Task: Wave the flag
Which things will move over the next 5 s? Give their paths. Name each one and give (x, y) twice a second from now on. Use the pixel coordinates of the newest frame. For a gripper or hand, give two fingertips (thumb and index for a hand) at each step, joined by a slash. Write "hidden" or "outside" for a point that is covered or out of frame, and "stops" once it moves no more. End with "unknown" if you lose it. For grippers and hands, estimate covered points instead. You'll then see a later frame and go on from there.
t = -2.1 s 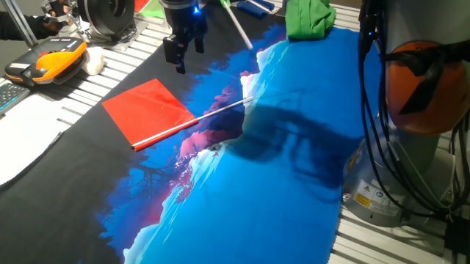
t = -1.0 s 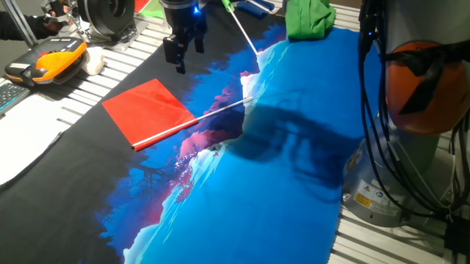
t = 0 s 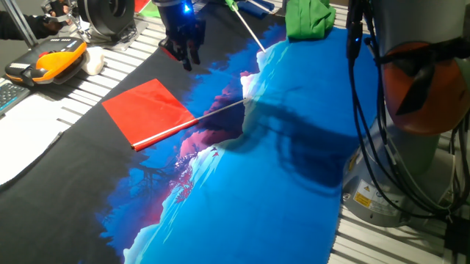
green flag on white stick: (239, 16) (239, 16) (239, 16) (238, 14) (227, 13) (215, 12) (218, 11) (218, 14) stops
operator's hand: (60, 20)/(66, 23) (60, 20)/(66, 23) (60, 19)/(66, 23) (59, 18)/(65, 22) (57, 12)/(63, 15) (55, 4)/(61, 8) (52, 5)/(59, 9) (42, 3)/(47, 7) stops

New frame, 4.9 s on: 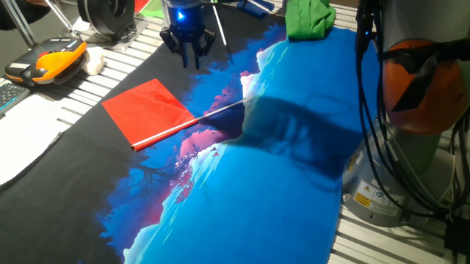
red flag on white stick: (154, 115) (154, 115) (154, 115) (154, 116) (153, 118) (151, 120) (192, 129) (189, 131) stops
green flag on white stick: (217, 16) (207, 24) (195, 43) (203, 58) (191, 57) (179, 56) (215, 45) (211, 31) (211, 26) (222, 22) (235, 17)
black two-finger gripper: (185, 67)/(198, 68) (195, 74)/(206, 76) (201, 79)/(212, 82) (205, 83)/(215, 87) (204, 82)/(213, 86) (202, 81)/(211, 86) (198, 83)/(209, 87) (201, 83)/(218, 88) (202, 84)/(220, 87) (197, 85)/(214, 87) (190, 87)/(208, 87)
operator's hand: (41, 2)/(46, 7) (45, 5)/(51, 9) (48, 6)/(55, 10) (51, 7)/(58, 11) (50, 7)/(56, 11) (48, 7)/(55, 11) (47, 7)/(54, 12) (51, 7)/(58, 12) (53, 7)/(59, 12) (51, 10)/(57, 14) (48, 12)/(54, 16)

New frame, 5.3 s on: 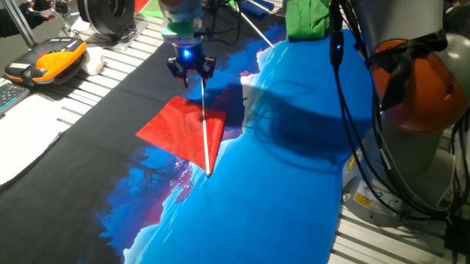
green flag on white stick: (243, 15) (245, 15) (249, 14) (250, 14) (249, 14) (248, 14) (248, 14) (248, 14) (247, 14) (246, 15) (234, 22)
black two-finger gripper: (187, 88)/(204, 87) (191, 92)/(209, 92) (195, 95)/(209, 95) (196, 98)/(209, 98) (195, 100)/(210, 100) (194, 102)/(211, 101) (196, 102)/(211, 101) (198, 102)/(211, 101) (202, 100)/(209, 100) stops
operator's hand: (46, 14)/(53, 18) (48, 16)/(55, 20) (49, 16)/(55, 20) (47, 15)/(53, 18) (40, 11)/(46, 14) (35, 9)/(41, 10) stops

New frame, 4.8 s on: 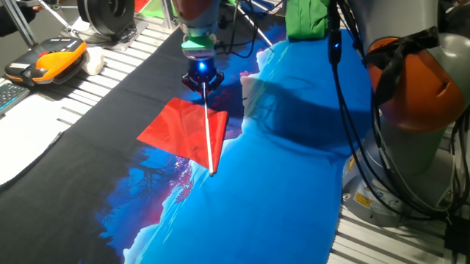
red flag on white stick: (189, 131) (189, 131) (189, 131) (190, 131) (191, 131) (193, 128) (195, 130) (195, 130) (195, 129) (201, 124) (222, 112)
green flag on white stick: (246, 15) (216, 34) (216, 36) (213, 32) (211, 26) hidden (220, 22) stops
black two-finger gripper: (203, 99)/(207, 99) (200, 102)/(210, 102) (202, 102)/(208, 102) (204, 99)/(208, 99) (205, 95)/(209, 95) (206, 83)/(210, 83) (205, 77)/(209, 77) (205, 77)/(209, 77) (205, 76)/(209, 76) (208, 65)/(213, 65) (213, 47)/(218, 47)

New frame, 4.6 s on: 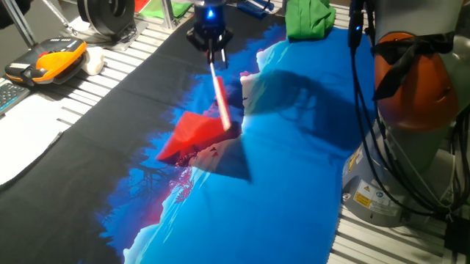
red flag on white stick: (203, 123) (227, 109) (249, 97) (260, 87) (270, 76) (273, 78) (274, 84) (262, 97) (253, 102) (244, 108) (240, 111)
black two-finger gripper: (209, 62)/(214, 62) (214, 44)/(219, 43) (218, 29)/(222, 27) (219, 23)/(222, 21) (220, 19)/(222, 16) (218, 28)/(221, 25) (215, 40)/(218, 37) (214, 47)/(217, 45) (212, 44)/(216, 43) stops

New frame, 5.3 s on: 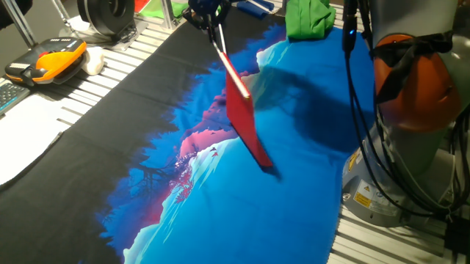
red flag on white stick: (241, 107) (248, 103) (256, 101) (266, 95) (277, 95) (259, 114) (238, 128) (227, 139) (220, 149) (228, 161) (228, 161)
black two-finger gripper: (211, 43)/(214, 41) (211, 42)/(215, 40) (212, 41)/(215, 39) (212, 41)/(215, 38) (208, 47)/(211, 44) (197, 61)/(201, 59) (192, 63)/(197, 61) (189, 62)/(194, 61) (185, 64)/(191, 63) (186, 63)/(191, 63) (189, 62)/(192, 62)

